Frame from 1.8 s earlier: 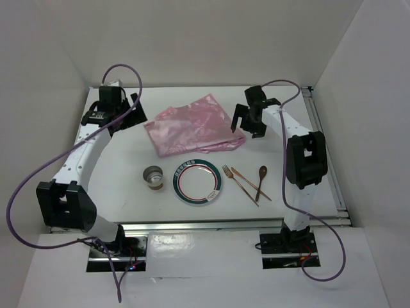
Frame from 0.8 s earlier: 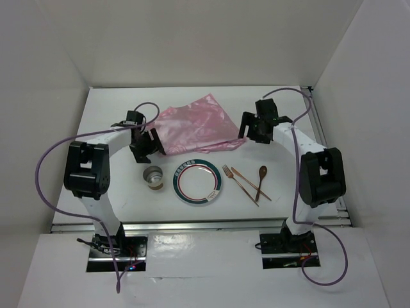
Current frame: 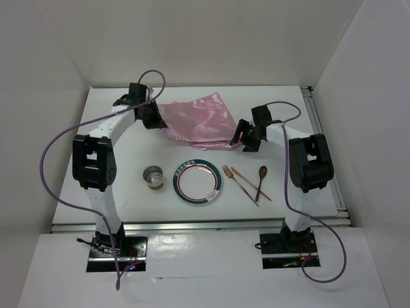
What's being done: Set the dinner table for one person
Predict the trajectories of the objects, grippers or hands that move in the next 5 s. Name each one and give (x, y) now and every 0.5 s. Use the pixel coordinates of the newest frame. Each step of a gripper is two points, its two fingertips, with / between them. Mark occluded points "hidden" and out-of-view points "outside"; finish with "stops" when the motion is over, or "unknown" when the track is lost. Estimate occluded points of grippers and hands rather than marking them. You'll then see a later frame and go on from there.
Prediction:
robot's left gripper: (166, 127)/(166, 127) (176, 113)/(176, 113) (176, 99)/(176, 99) (176, 97)/(176, 97) (183, 101)/(183, 101) (187, 116)/(200, 114) (154, 132)/(170, 125) (153, 158)/(167, 149) (159, 162)/(170, 153) (163, 141)/(163, 141) (173, 93)/(173, 93)
robot's right gripper: (231, 144)/(244, 150) (226, 145)/(235, 151) (242, 142)/(242, 142) (253, 129)/(253, 129) (253, 109)/(265, 118) (246, 119)/(260, 128) (237, 126)/(251, 133) (231, 130)/(245, 137) (231, 131)/(245, 138) (223, 127)/(239, 130) (204, 137)/(219, 138)

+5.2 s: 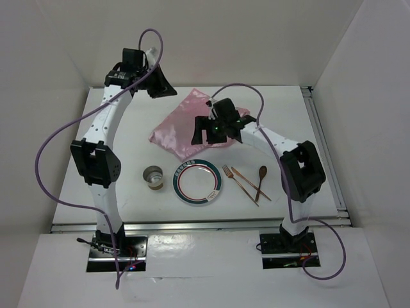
pink satin cloth: (196, 124) (196, 124) (196, 124) (197, 123) (192, 119) (189, 119) (208, 112) (218, 112) (220, 114) (219, 113) (215, 109)
robot's left gripper: (175, 93)/(175, 93) (150, 129)/(162, 120) (149, 142)/(162, 132) (157, 134)/(157, 134) (159, 98)/(159, 98) (166, 97)/(166, 97) (167, 82)/(167, 82) (176, 84)/(176, 84) (175, 100)/(175, 100) (173, 100)/(173, 100) (167, 97)/(167, 97)
robot's right gripper: (193, 142)/(209, 142) (207, 138)/(224, 140) (217, 138)/(233, 143) (222, 135)/(237, 140) (219, 143)/(233, 151) (213, 135)/(218, 138) (242, 122)/(242, 122) (242, 90)/(257, 98) (247, 128)/(259, 137) (240, 139)/(248, 148) (250, 122)/(250, 122)

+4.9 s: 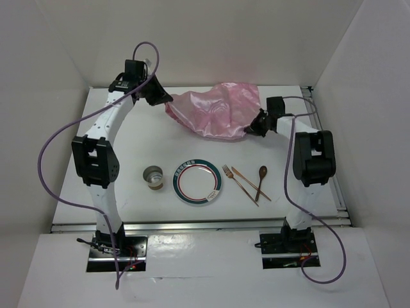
pink satin cloth: (218, 111) (202, 100) (202, 120) (206, 131) (207, 133) (207, 133) (206, 134) (203, 139) stops
dark wooden spoon: (261, 182) (261, 182) (261, 182) (261, 182) (261, 182) (261, 182) (261, 182) (260, 189) (261, 193) stops
robot's left gripper: (171, 99)/(171, 99) (150, 76)/(150, 76) (136, 76)/(136, 76) (146, 97)/(160, 86) (156, 108)/(156, 108) (161, 137)/(161, 137) (160, 139)/(160, 139) (154, 142)/(154, 142) (148, 144)/(148, 144) (130, 122)/(140, 117) (133, 166)/(147, 160)
robot's right gripper: (247, 131)/(247, 131) (269, 88)/(269, 88) (275, 79)/(275, 79) (244, 81)/(258, 89) (250, 119)/(250, 119) (250, 135)/(250, 135) (244, 148)/(244, 148) (243, 158)/(243, 158) (239, 163)/(239, 163) (233, 133)/(244, 137) (205, 143)/(220, 143)

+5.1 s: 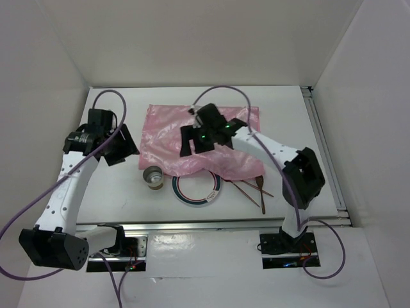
metal cup: (153, 177) (153, 177) (159, 168) (178, 134) (239, 103) (244, 114) stops
green-rimmed white plate: (197, 183) (197, 183) (197, 183) (197, 183) (197, 183) (197, 183) (197, 183) (197, 183) (198, 185) (190, 199) (198, 149)
robot's left gripper: (124, 159)/(139, 151) (110, 152)/(124, 142) (111, 154)/(124, 144) (123, 140)/(132, 134) (148, 160)/(159, 156) (153, 183)/(168, 179) (165, 194)/(181, 190) (173, 196)/(183, 192) (180, 189)/(180, 189) (163, 201)/(163, 201) (176, 158)/(176, 158)
robot's right gripper: (181, 155)/(196, 152) (153, 171)/(165, 166) (160, 169)/(160, 169) (189, 123)/(189, 123) (248, 99)/(248, 99) (253, 112)/(253, 112) (245, 112)/(262, 117) (254, 92)/(272, 100) (259, 99)/(278, 107) (260, 98)/(278, 106) (256, 115)/(274, 123)

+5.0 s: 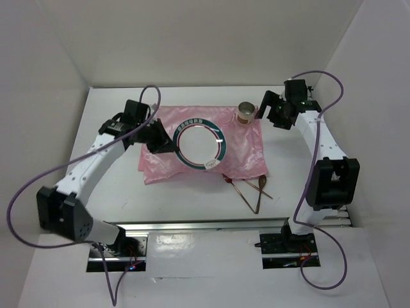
green-rimmed white plate: (199, 144) (200, 132) stops
copper fork: (238, 191) (238, 191) (238, 191) (238, 191) (238, 191) (237, 193) (237, 193) (225, 195) (214, 186) (214, 157) (181, 134)
robot's left gripper: (178, 150)/(178, 150) (184, 132)/(184, 132) (171, 144)/(185, 136) (139, 183)/(151, 176) (139, 170)/(139, 170) (126, 169)/(141, 159) (121, 161)/(137, 150) (122, 161)/(137, 150) (122, 158)/(137, 147) (123, 157)/(138, 147) (119, 154)/(135, 143)
robot's right gripper: (256, 117)/(274, 124) (257, 115)/(276, 123) (257, 122)/(276, 129) (250, 126)/(270, 132) (249, 130)/(268, 136) (238, 169)/(255, 173) (230, 194)/(241, 192) (225, 196)/(225, 196) (210, 197)/(210, 197) (215, 159)/(215, 159) (174, 130)/(174, 130)

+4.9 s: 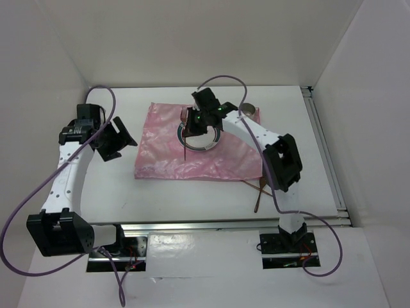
copper fork: (184, 133) (172, 137) (167, 139) stops
dark wooden spoon: (260, 193) (260, 193) (260, 193) (260, 193) (260, 193) (260, 192) (261, 188) (242, 152) (232, 150) stops
robot's left gripper: (120, 154)/(136, 143) (119, 155)/(135, 144) (119, 156)/(135, 145) (121, 154)/(136, 144) (125, 154)/(140, 143) (126, 154)/(141, 144) (128, 155)/(143, 145) (126, 150)/(142, 140) stops
robot's right gripper: (184, 135)/(184, 135) (165, 134)/(165, 134) (161, 137)/(169, 139) (207, 134)/(216, 137) (252, 185)/(264, 194) (254, 196)/(265, 204) (260, 192)/(260, 192) (239, 155)/(240, 155) (226, 151)/(235, 153) (246, 161)/(258, 166) (244, 181)/(257, 186)

